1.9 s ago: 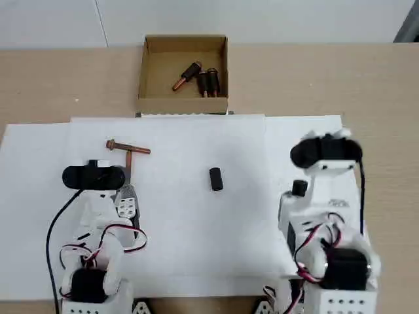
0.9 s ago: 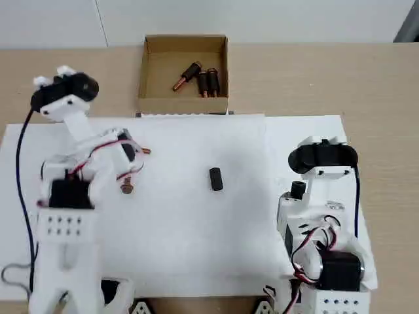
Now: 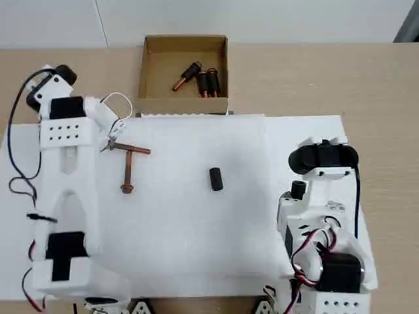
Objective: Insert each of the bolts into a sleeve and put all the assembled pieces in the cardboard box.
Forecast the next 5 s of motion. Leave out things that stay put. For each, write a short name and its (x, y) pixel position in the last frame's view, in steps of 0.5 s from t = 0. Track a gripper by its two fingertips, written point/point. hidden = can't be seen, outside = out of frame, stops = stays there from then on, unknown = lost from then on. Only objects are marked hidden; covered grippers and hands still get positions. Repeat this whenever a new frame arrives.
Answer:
copper bolt: (128, 147) (128, 147) (128, 147) (128, 147) (123, 151) (118, 133) (114, 108) (118, 94) (126, 87) (137, 115) (147, 156)
black sleeve: (297, 192) (297, 194) (297, 194) (297, 194) (297, 194) (297, 194) (297, 193) (297, 194) (297, 196) (285, 196) (257, 197)
left gripper: (100, 151)/(116, 138) (105, 155)/(123, 138) (108, 155)/(124, 139) (110, 153)/(122, 140) (111, 149)/(118, 141) (108, 127)/(114, 121) (104, 102)/(111, 96) (107, 85)/(116, 80) (115, 74)/(126, 71) (125, 103)/(137, 99) (134, 147)/(146, 145)
right gripper: (289, 193)/(305, 196) (288, 195)/(304, 198) (288, 195)/(304, 198) (288, 195)/(304, 198) (288, 195)/(304, 198) (288, 194)/(305, 197) (289, 193)/(305, 196) (289, 194)/(305, 197) (289, 197)/(305, 199) (277, 198)/(293, 198) (248, 198)/(264, 195)

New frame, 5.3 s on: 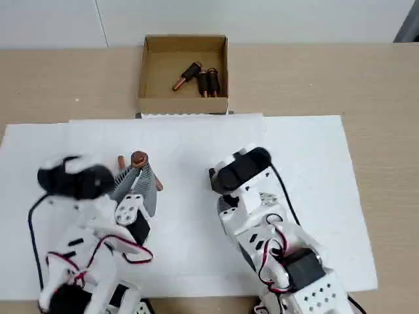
copper bolt: (149, 171) (152, 165) (156, 161) (168, 166) (177, 172) (181, 177) (192, 187) (200, 197) (198, 198) (227, 183) (251, 180)
black sleeve: (231, 198) (217, 192) (205, 188) (200, 192) (198, 194) (199, 194) (200, 194) (198, 196) hidden (226, 181) (249, 176)
left gripper: (136, 166)/(147, 164) (136, 160)/(148, 157) (139, 156)/(151, 153) (151, 160)/(163, 157) (160, 164)/(172, 162) (165, 170)/(176, 167) (176, 179)/(187, 179) (181, 183)/(199, 190) (169, 173)/(198, 178) (132, 162)/(137, 162) (131, 171)/(136, 171)
right gripper: (223, 200)/(238, 194) (208, 195)/(224, 189) (196, 192)/(212, 185) (192, 195)/(206, 185) (189, 198)/(202, 185) (190, 198)/(203, 185) (192, 198)/(204, 185) (191, 199)/(202, 184) (192, 200)/(203, 186) (217, 184)/(233, 177) (240, 177)/(257, 175)

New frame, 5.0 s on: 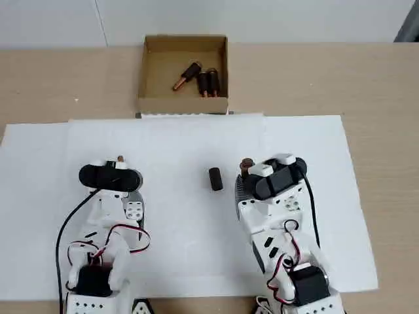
copper bolt: (251, 180) (238, 132) (225, 85) hidden hidden (162, 77) (151, 81) stops
black sleeve: (249, 176) (237, 128) (224, 81) hidden hidden (161, 73) (151, 76) stops
right gripper: (240, 177)/(257, 175) (228, 130)/(244, 127) (217, 83)/(231, 79) (187, 68)/(198, 62) (164, 74)/(175, 67) (164, 77)/(185, 65) (179, 76)/(201, 65) (190, 102)/(212, 94) (201, 129)/(223, 123) (212, 155)/(234, 152) (209, 174)/(231, 170)

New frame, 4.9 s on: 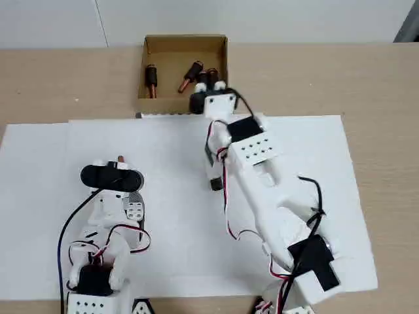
black sleeve: (216, 179) (216, 179) (216, 179) (212, 171) hidden (274, 161) (280, 179) (290, 199) (297, 207) (297, 207) (291, 207)
left gripper: (132, 172)/(137, 172) (132, 172)/(137, 172) (132, 172)/(137, 172) (132, 172)/(137, 172) (132, 172)/(137, 172) (119, 170)/(124, 170) (103, 157)/(108, 157) (102, 156)/(109, 156) (108, 167)/(120, 168) (115, 177)/(131, 179) (118, 183)/(130, 184)
right gripper: (211, 172)/(232, 168) (204, 181)/(225, 176) (209, 181)/(222, 178) (206, 173)/(219, 170) (210, 145)/(226, 143) (244, 151)/(261, 150) (270, 180)/(288, 181) (281, 198)/(299, 202) (288, 206)/(305, 211) (287, 206)/(304, 211) (282, 206)/(300, 211)

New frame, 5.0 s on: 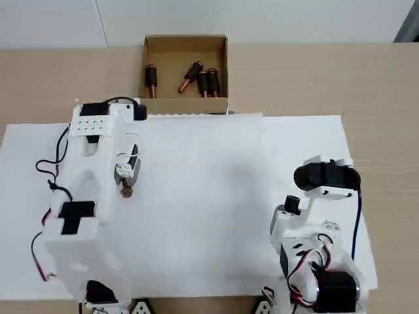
copper bolt: (124, 177) (123, 178) (119, 173) (115, 168) (112, 169) (110, 176) (109, 178) (109, 178) (109, 178) (109, 178) (113, 177)
black sleeve: (291, 207) (291, 207) (291, 206) (291, 206) (291, 205) (291, 205) (291, 205) (291, 205) (291, 205) (290, 198) (290, 198)
left gripper: (118, 183)/(130, 184) (118, 183)/(128, 185) (118, 178)/(125, 176) (118, 173)/(121, 167) (115, 170)/(116, 157) (108, 172)/(116, 149) (103, 171)/(122, 153) (97, 167)/(127, 169) (100, 157)/(122, 180) (109, 162)/(118, 181) (116, 166)/(122, 180)
right gripper: (282, 206)/(300, 211) (282, 206)/(300, 211) (282, 206)/(300, 210) (282, 205)/(299, 210) (282, 205)/(299, 209) (282, 205)/(299, 209) (282, 205)/(299, 209) (282, 205)/(299, 209) (282, 205)/(299, 209) (281, 198)/(299, 201) (281, 198)/(299, 201)

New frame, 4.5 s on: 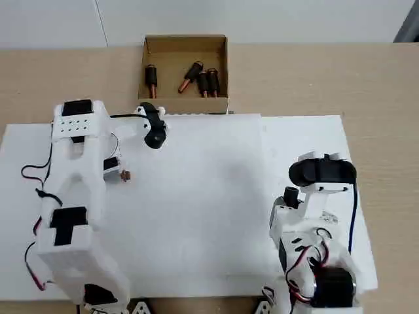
copper bolt: (109, 178) (113, 177) (115, 176) hidden (140, 147) (129, 167) (128, 172) (141, 163) (153, 160) (162, 163) (172, 168)
black sleeve: (290, 198) (290, 198) (290, 198) (290, 198) (279, 197) (252, 192) (225, 183) (203, 184) (195, 187) stops
left gripper: (109, 162)/(118, 181) (116, 166)/(122, 180) (127, 163)/(131, 172) (143, 135)/(150, 143) (141, 131)/(151, 136) (126, 149)/(138, 150) (121, 158)/(134, 156) (128, 153)/(141, 148) (137, 151)/(149, 145) (145, 154)/(157, 148) (155, 159)/(168, 152)
right gripper: (281, 198)/(299, 201) (281, 198)/(299, 201) (281, 198)/(299, 201) (281, 198)/(299, 201) (270, 197)/(287, 199) (243, 193)/(260, 190) (216, 186)/(233, 181) (196, 189)/(210, 179) (188, 191)/(201, 179) (185, 190)/(198, 178) (184, 189)/(197, 177)

